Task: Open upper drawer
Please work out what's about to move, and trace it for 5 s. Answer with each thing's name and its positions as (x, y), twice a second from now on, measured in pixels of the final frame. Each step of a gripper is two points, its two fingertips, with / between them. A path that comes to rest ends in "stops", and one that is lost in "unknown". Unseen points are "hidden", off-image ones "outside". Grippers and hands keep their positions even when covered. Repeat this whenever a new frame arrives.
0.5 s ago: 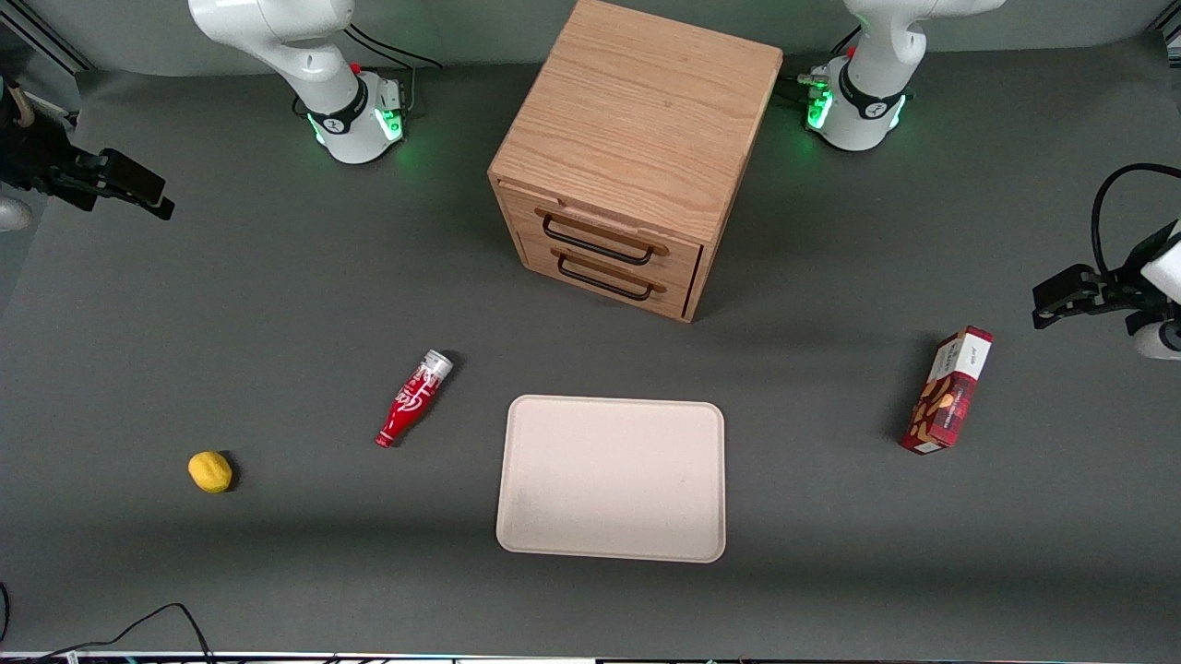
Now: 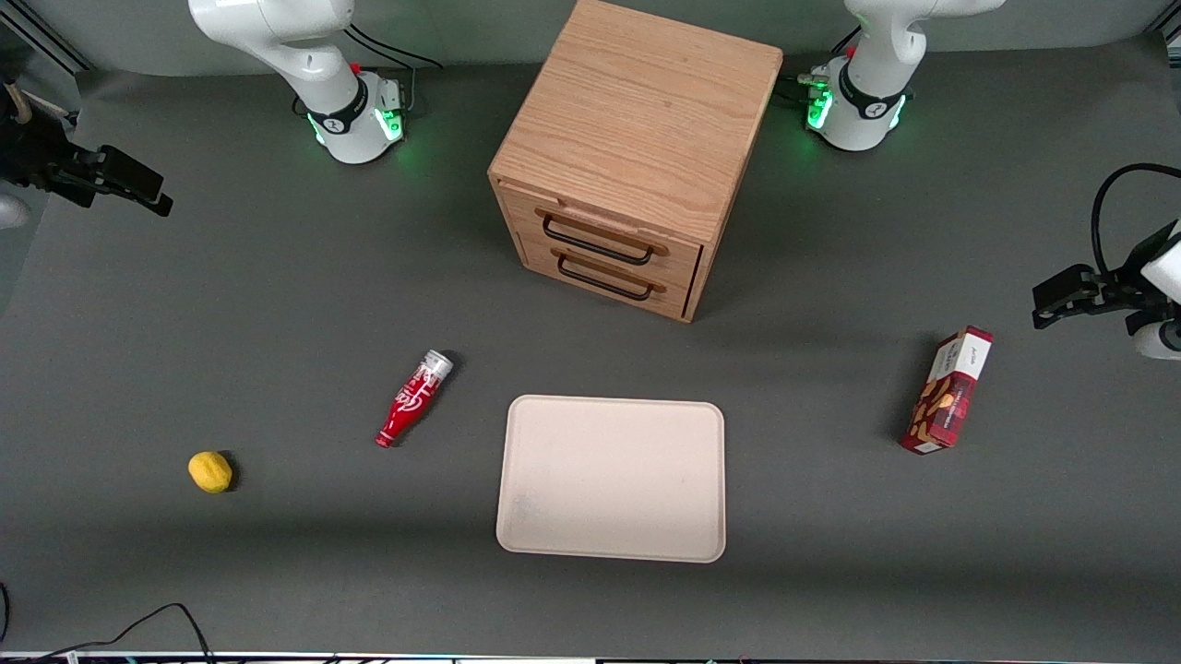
upper wooden drawer with black handle: (624, 164) (624, 164) (624, 164) (624, 164) (624, 164) (624, 164) (624, 164) (624, 164) (621, 170) (613, 190) (603, 216)
gripper: (96, 202)/(168, 210) (101, 196)/(175, 199) (208, 200)/(277, 180) (384, 223)/(441, 176) (494, 288)/(531, 232) (553, 305)/(582, 252) (568, 290)/(594, 237) (571, 291)/(597, 239) (572, 295)/(598, 244) (558, 317)/(586, 267) (545, 350)/(575, 302)

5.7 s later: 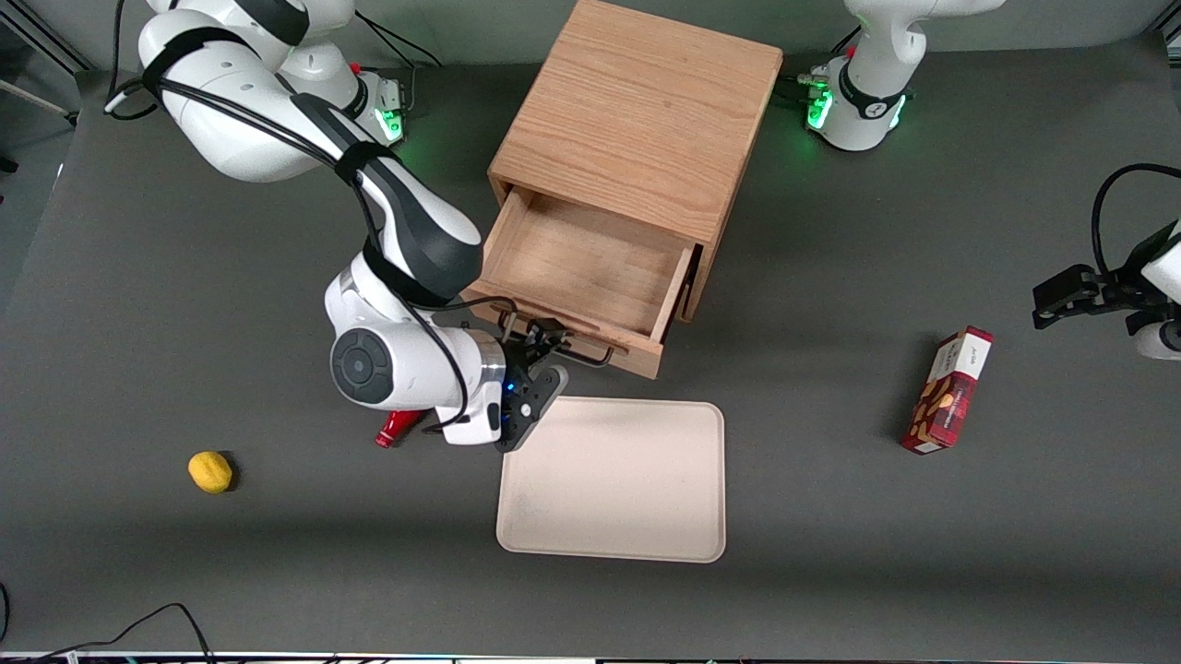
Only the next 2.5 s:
upper wooden drawer with black handle: (589, 251) (580, 271) (572, 290) (567, 303) stops
gripper: (533, 392)/(566, 345) (520, 418)/(554, 373) (504, 438)/(539, 394) (492, 447)/(528, 403) (433, 439)/(478, 384) (238, 315)/(312, 278)

